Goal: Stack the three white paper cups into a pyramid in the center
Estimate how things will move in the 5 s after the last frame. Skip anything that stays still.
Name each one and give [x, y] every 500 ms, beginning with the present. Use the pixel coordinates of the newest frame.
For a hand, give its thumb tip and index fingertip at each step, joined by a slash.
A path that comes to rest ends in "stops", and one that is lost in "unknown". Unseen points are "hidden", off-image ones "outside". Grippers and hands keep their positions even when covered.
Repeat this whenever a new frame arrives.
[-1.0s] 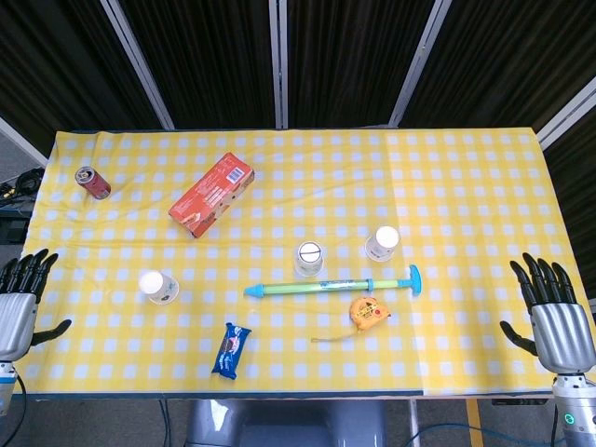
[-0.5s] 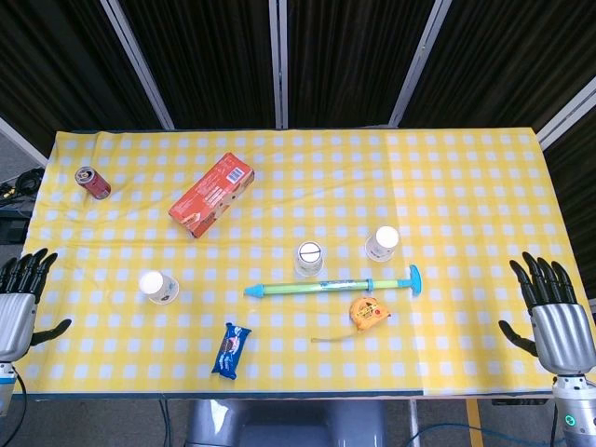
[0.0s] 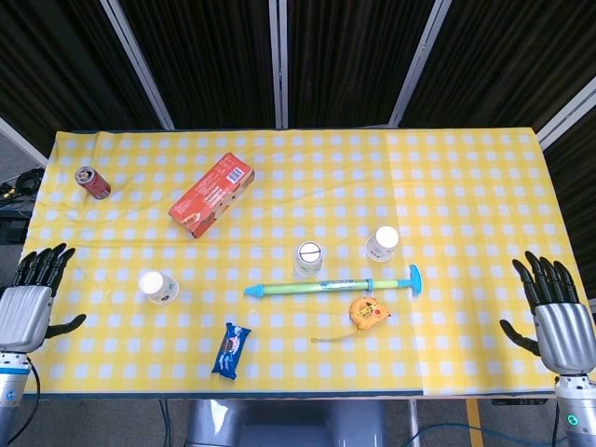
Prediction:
white paper cup: [158, 287] [158, 287] [158, 287] [159, 287] [161, 284] [178, 269] [226, 248] [263, 254] [277, 260] stops
left robot hand: [85, 316]/[74, 249] [117, 303]/[123, 255] [148, 300]/[157, 261] [155, 300]/[163, 270] [152, 296]/[161, 266] [167, 279]/[177, 251] [216, 258]/[227, 231] [253, 262]/[266, 237] [268, 266]/[281, 242] [264, 275]/[282, 223] [196, 280]/[206, 224]
right robot hand: [501, 320]/[513, 260] [502, 320]/[515, 259] [503, 320]/[517, 259] [504, 319]/[520, 258] [504, 319]/[520, 258] [506, 319]/[523, 257] [513, 316]/[535, 253] [517, 315]/[540, 252] [512, 317]/[533, 254] [508, 318]/[526, 257] [491, 310]/[502, 250]

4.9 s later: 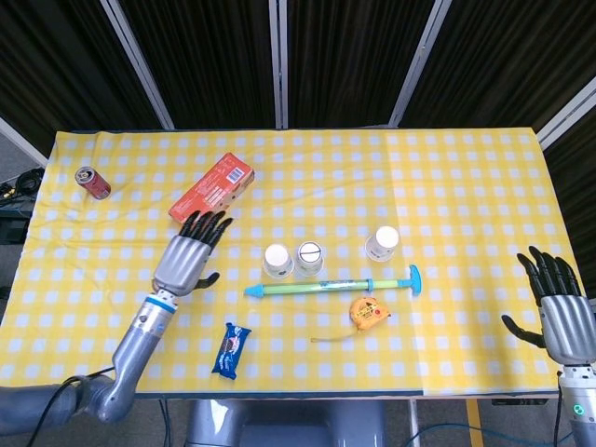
white paper cup: [382, 244] [382, 244] [382, 244] [382, 244] [382, 244] [382, 243] [363, 238] [334, 236] [306, 246] [300, 250] [293, 254]
left robot hand: [218, 274]/[232, 219] [107, 305]/[101, 243] [103, 304]/[94, 242] stops
right robot hand: [503, 316]/[518, 254] [445, 290]/[440, 233] [399, 270]/[390, 226] [390, 267]/[382, 225] [398, 253]/[392, 220] [387, 252]/[381, 223] [369, 248]/[362, 220] [343, 247]/[333, 218] [313, 257]/[302, 228] [305, 261]/[294, 233] [299, 264]/[288, 237]

